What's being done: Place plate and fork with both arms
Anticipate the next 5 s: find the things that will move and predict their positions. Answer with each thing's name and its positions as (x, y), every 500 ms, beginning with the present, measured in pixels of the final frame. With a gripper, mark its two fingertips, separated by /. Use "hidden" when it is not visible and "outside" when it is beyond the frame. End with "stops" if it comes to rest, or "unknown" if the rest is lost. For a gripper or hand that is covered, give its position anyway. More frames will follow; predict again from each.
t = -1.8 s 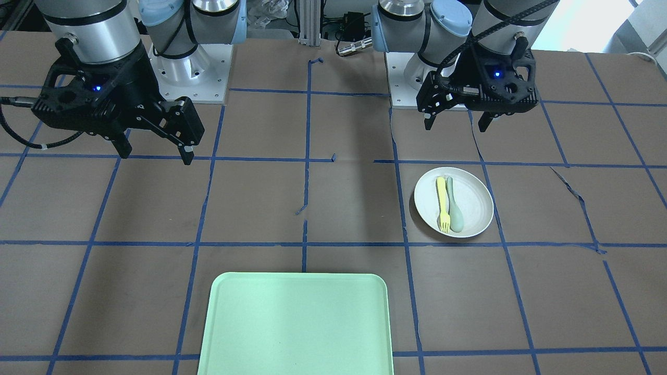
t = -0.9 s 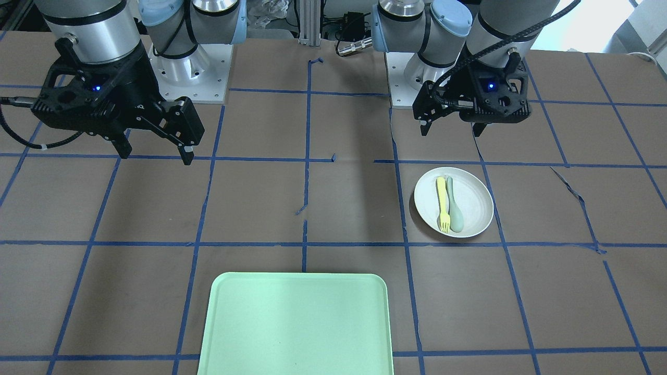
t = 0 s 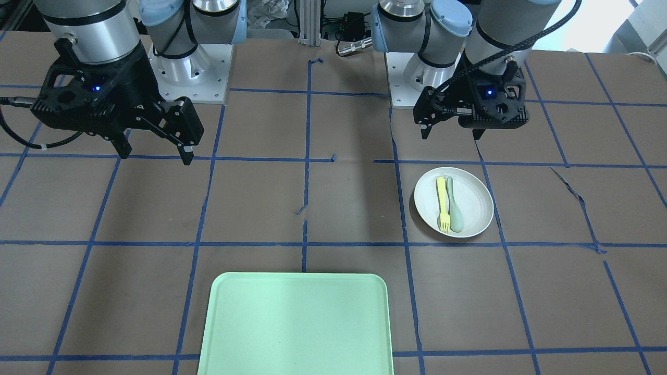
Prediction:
robot's left gripper: (472, 137)/(424, 137) (474, 138)/(426, 137) (477, 138)/(429, 138) (488, 143)/(441, 145) (513, 145)/(468, 149) (541, 162)/(500, 164) (531, 189)/(496, 188) (526, 201)/(496, 197) (507, 206)/(483, 201) (496, 206)/(478, 202) (492, 206)/(476, 203)

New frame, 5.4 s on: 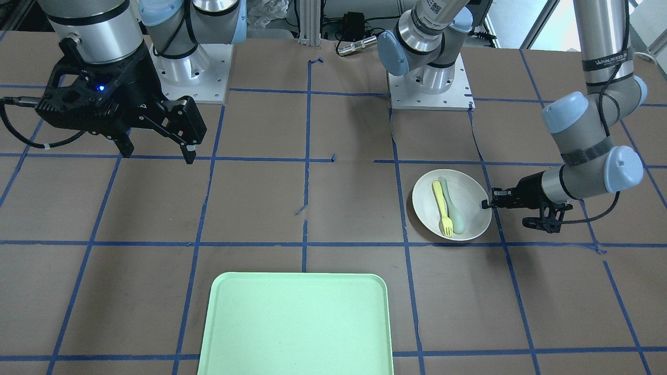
white round plate: (451, 204) (462, 208) (467, 223) (461, 247) (409, 273) (357, 299) (320, 318) (313, 322) (306, 325) stops
yellow plastic fork: (442, 207) (452, 212) (457, 227) (449, 250) (398, 276) (347, 301) (311, 320) (304, 325) (298, 330) stops
pale green spoon: (452, 206) (463, 210) (468, 225) (462, 248) (412, 271) (361, 295) (325, 313) (318, 317) (311, 321) stops
robot's left gripper: (483, 205)/(482, 205) (491, 206)/(489, 206) (510, 218)/(509, 218) (508, 248)/(506, 247) (459, 275)/(457, 274) (402, 298)/(400, 297) (363, 323)/(361, 323) (350, 326)/(348, 325) (361, 323)/(341, 321) (409, 285)/(364, 279) (453, 204)/(403, 198)

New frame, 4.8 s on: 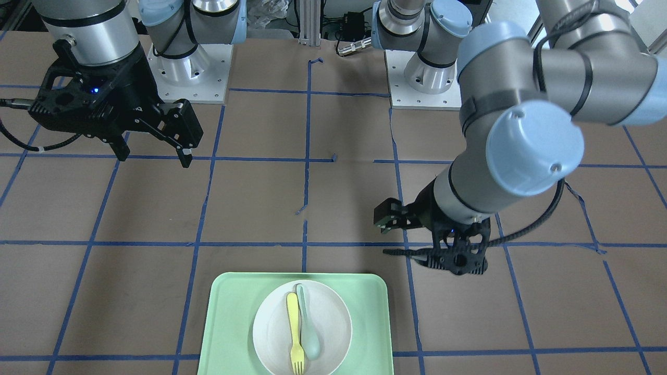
robot's left gripper: (435, 234)/(386, 228) (479, 166)/(426, 163) (482, 156)/(432, 154) (476, 151)/(427, 150) (472, 156)/(425, 155) (469, 157)/(423, 155) stops
robot's right gripper: (187, 164)/(129, 158) (196, 202)/(137, 197) (249, 292)/(197, 292) (283, 326)/(250, 328) (297, 331)/(272, 333) (295, 329)/(271, 331) (296, 329)/(271, 331) (297, 329)/(272, 331) (300, 327)/(276, 329) (301, 325)/(279, 328) (294, 325)/(286, 326)

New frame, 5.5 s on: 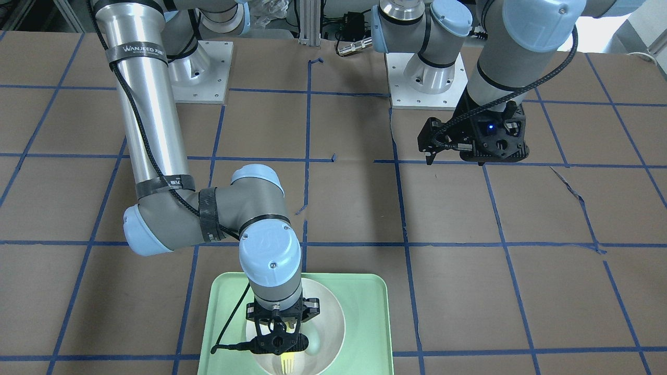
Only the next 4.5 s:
yellow plastic fork: (287, 334) (241, 332) (224, 332) (227, 333) stops
robot's right gripper: (291, 323)/(283, 324) (247, 332)/(238, 331) (232, 322)/(224, 320) (234, 328)/(227, 327) (239, 326)/(217, 324) (228, 295)/(184, 291) (211, 225)/(159, 219) (202, 153)/(147, 148) (202, 142)/(148, 137) (202, 140)/(147, 135)

